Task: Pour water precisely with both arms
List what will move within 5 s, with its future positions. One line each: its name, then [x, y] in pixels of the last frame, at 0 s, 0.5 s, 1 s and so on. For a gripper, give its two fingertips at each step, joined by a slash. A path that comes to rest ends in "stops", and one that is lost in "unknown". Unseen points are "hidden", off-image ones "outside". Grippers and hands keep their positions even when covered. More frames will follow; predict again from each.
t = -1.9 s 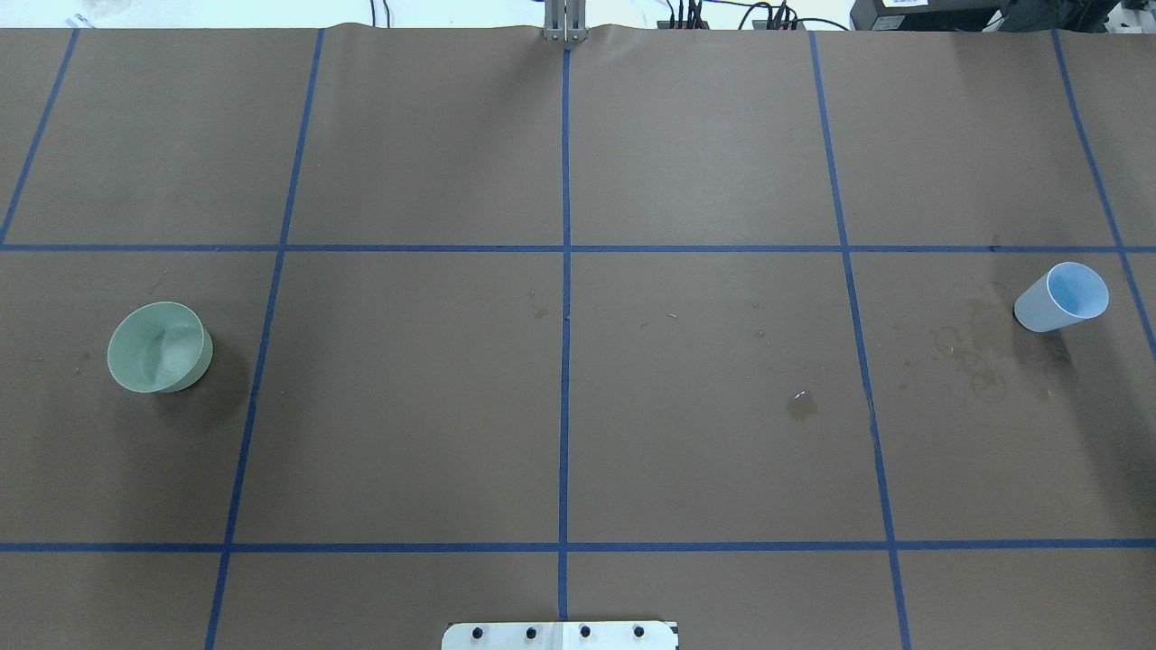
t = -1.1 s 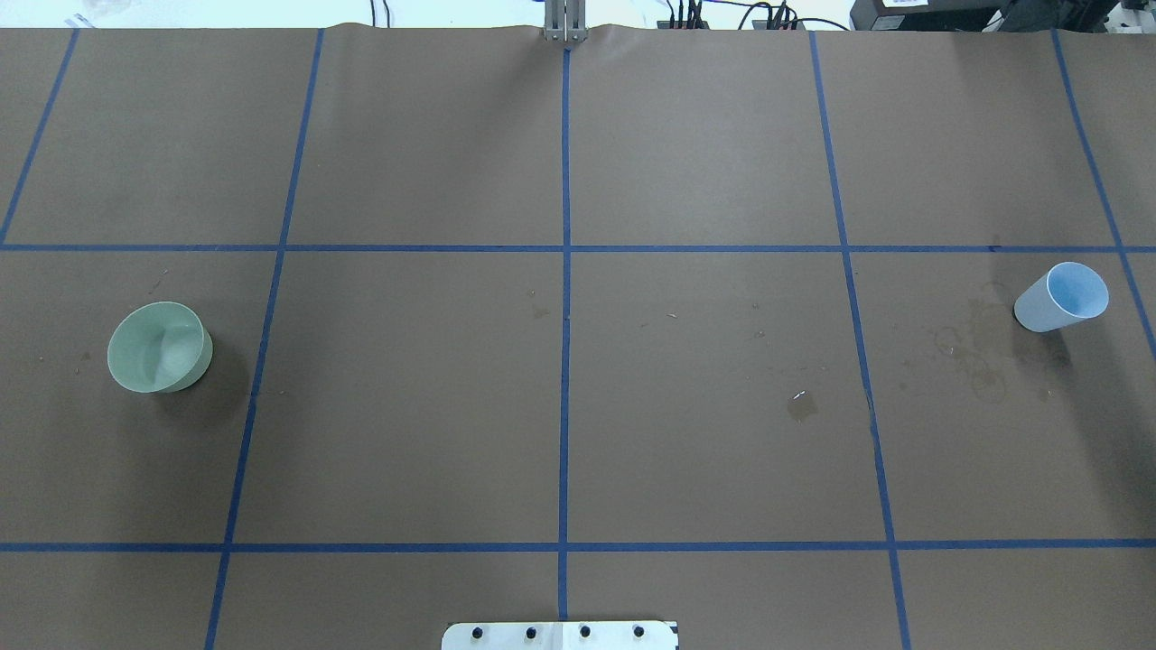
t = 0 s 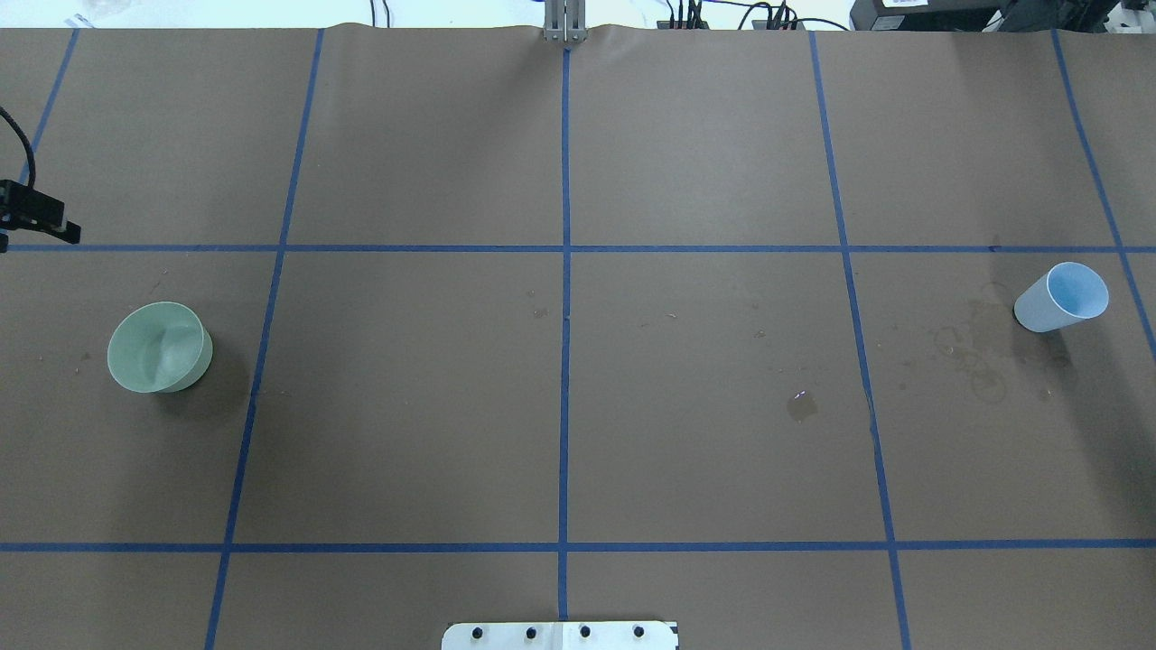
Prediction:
pale green bowl: [159, 348] [159, 348] [159, 348] [159, 348] [167, 355] [154, 320] [261, 240] [411, 224] [519, 264] [538, 284] [556, 303]
robot's left gripper: [6, 243]/[74, 237] [83, 311]/[145, 303] [84, 334]/[146, 328] [99, 354]/[157, 350] [131, 363]/[142, 362] [122, 338]/[123, 337] [202, 245]/[204, 245] [378, 246]/[380, 246] [501, 296]/[503, 295] [515, 322]/[517, 321] [520, 328]/[535, 322]

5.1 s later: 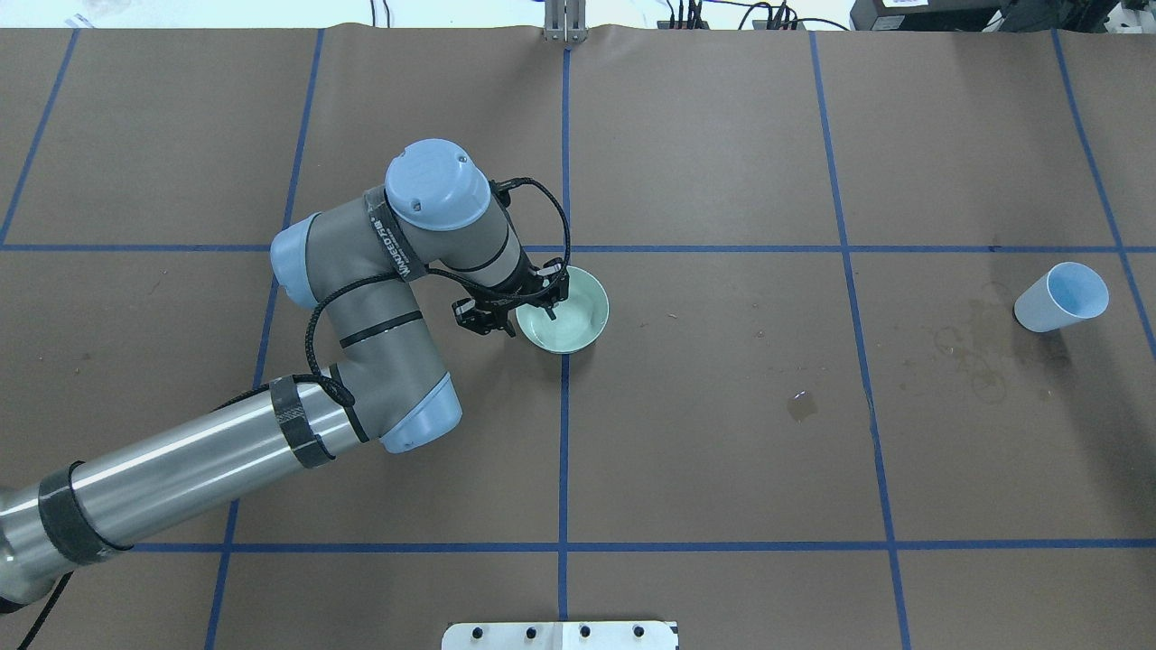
robot's left gripper: [514, 325]/[545, 312] [459, 240]/[526, 205] [423, 213]/[495, 176] [409, 218]/[481, 181] [406, 222]/[478, 185] [400, 231]/[471, 195] stops
robot's right gripper: outside outside outside outside [1098, 350]/outside [1071, 345]/[1151, 361] [1049, 335]/[1127, 350] [1030, 333]/[1105, 347] [1011, 331]/[1084, 342] [1011, 330]/[1084, 339] [1025, 313]/[1100, 322]

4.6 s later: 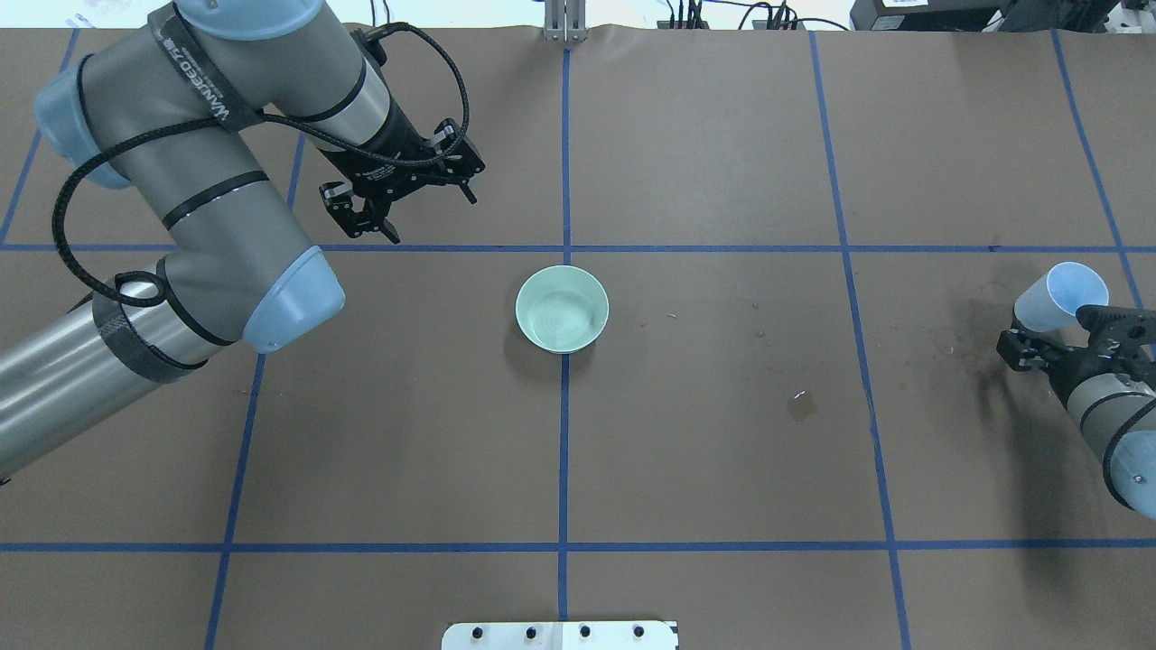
light blue cup: [1062, 296] [1060, 296] [1058, 296] [1057, 294] [1058, 285] [1066, 253] [1022, 184] [906, 148] [758, 160] [651, 200] [638, 252]
robot's left gripper: [398, 234]/[468, 199] [399, 235]/[469, 200] [399, 235]/[469, 200] [399, 235]/[469, 200] [399, 235]/[469, 200] [401, 234]/[471, 199] [393, 221]/[465, 188] [345, 209]/[419, 184] [250, 211]/[323, 202] [210, 209]/[284, 205] [204, 208]/[278, 203]
robot's right gripper: [1015, 329]/[1088, 337] [1026, 309]/[1100, 318] [1023, 303]/[1097, 312] [1018, 295]/[1092, 305] [1020, 287]/[1086, 296] [1036, 256]/[1093, 261] [990, 195]/[1045, 191] [869, 131]/[921, 110] [701, 173]/[748, 145] [623, 237]/[668, 204] [619, 300]/[658, 262]

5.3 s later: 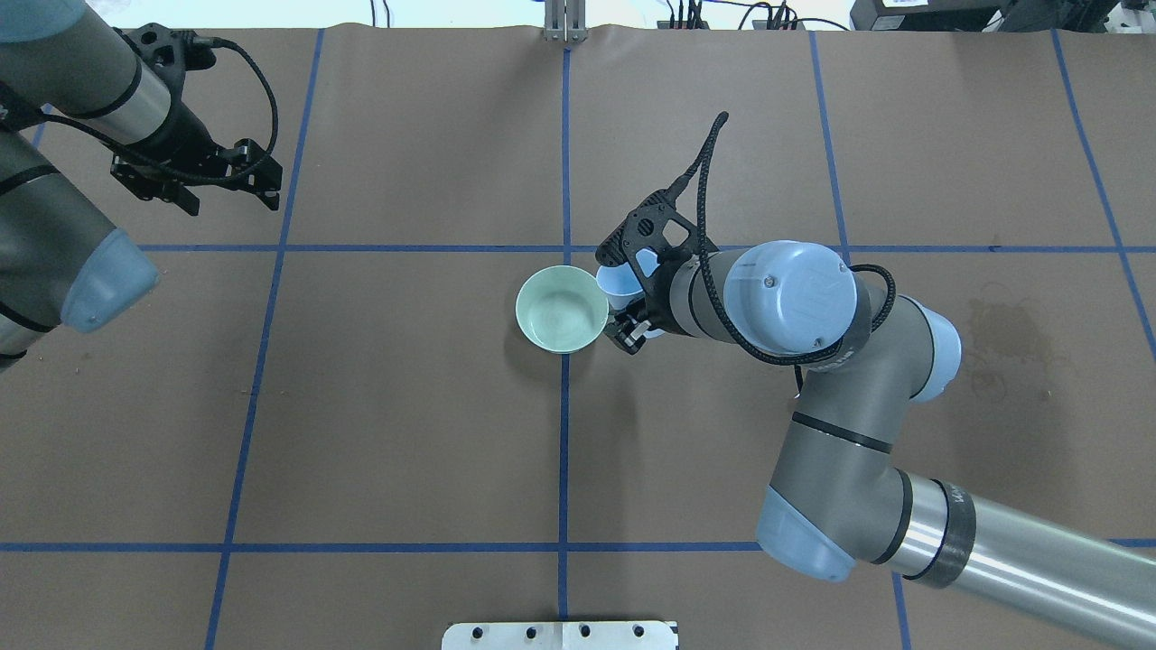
light blue cup: [630, 292] [620, 316] [610, 339] [600, 343] hidden hidden hidden hidden hidden [791, 177] [943, 176]
robot's left gripper: [191, 209]/[265, 208] [175, 213]/[248, 215] [167, 208]/[241, 210] [166, 209]/[240, 209] [166, 209]/[240, 209] [166, 209]/[240, 209] [166, 210]/[240, 209] [166, 210]/[240, 209] [171, 211]/[245, 208] [177, 210]/[251, 204] [180, 211]/[254, 203]
robot's right gripper: [615, 325]/[651, 285] [605, 345]/[639, 303] [595, 359]/[628, 319] [595, 365]/[626, 321] [600, 367]/[631, 322] [605, 369]/[634, 322] [602, 366]/[631, 319] [586, 353]/[617, 309] [622, 286]/[665, 249] [760, 190]/[816, 170] [903, 148]/[968, 140]

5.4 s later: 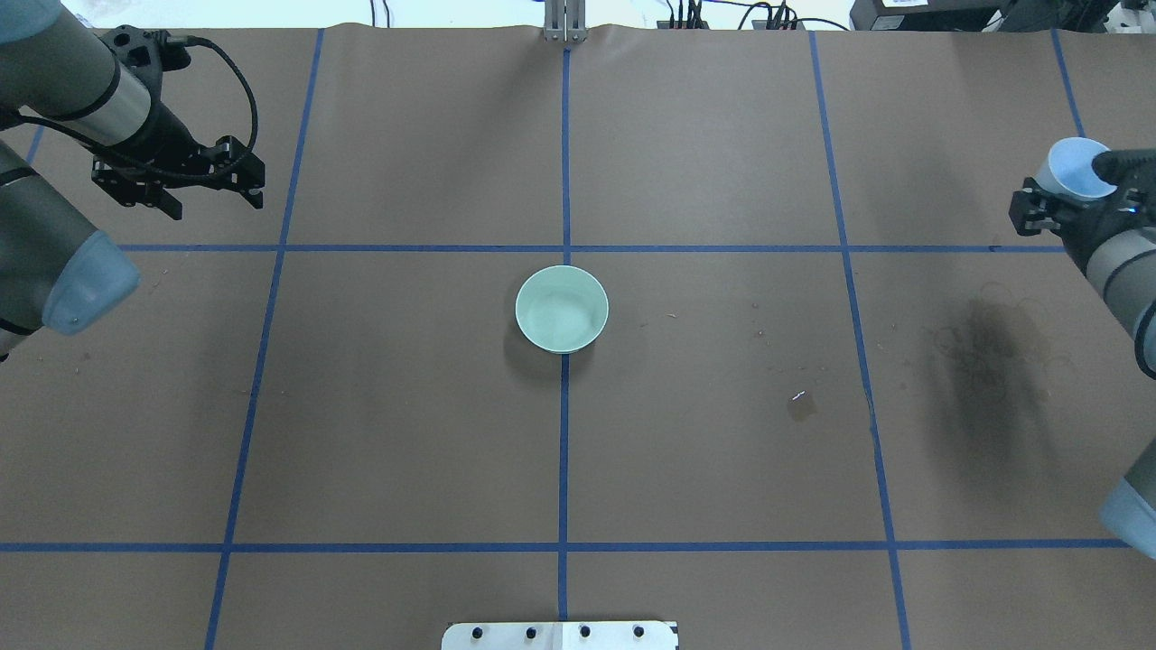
light blue cup: [1071, 175] [1092, 203] [1113, 231] [1120, 249] [1117, 257] [1116, 272] [1116, 289] [1116, 298] [1116, 300] [1116, 304] [1113, 310]
robot's right gripper: [1024, 185]/[1087, 183] [1086, 226]/[1146, 226] [1086, 244]/[1143, 244] [1085, 253]/[1141, 253] [1076, 262]/[1131, 263] [1076, 281]/[1130, 281] [1076, 295]/[1130, 295] [1076, 303]/[1130, 302] [1076, 305]/[1129, 304] [1072, 309]/[1143, 308] [1082, 313]/[1154, 311]

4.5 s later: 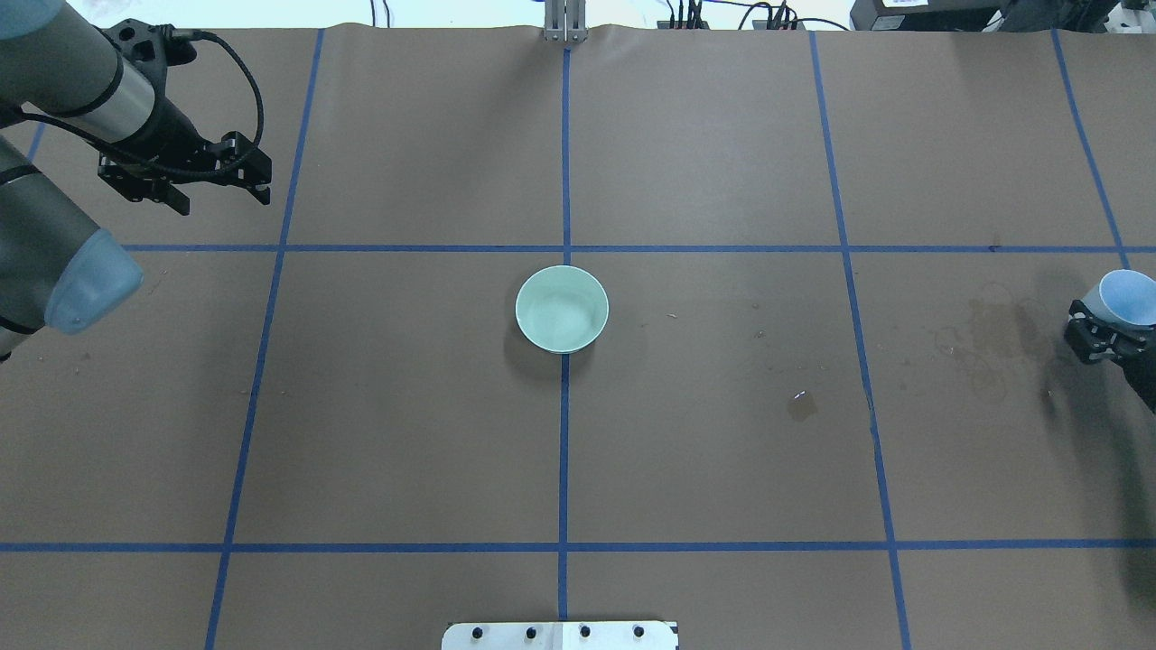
robot's left gripper: [190, 206]/[264, 197] [190, 205]/[264, 197] [190, 206]/[265, 197] [190, 205]/[265, 196] [190, 205]/[264, 196] [190, 205]/[264, 196] [190, 205]/[264, 196] [205, 197]/[280, 188] [293, 224]/[366, 211] [386, 267]/[456, 248] [459, 295]/[525, 277]
robot's right gripper: [1072, 309]/[1143, 308] [1080, 312]/[1152, 310] [1106, 323]/outside [1104, 323]/outside [1092, 323]/outside [1111, 335]/outside [1151, 346]/outside [1145, 344]/outside [1154, 306]/outside outside outside

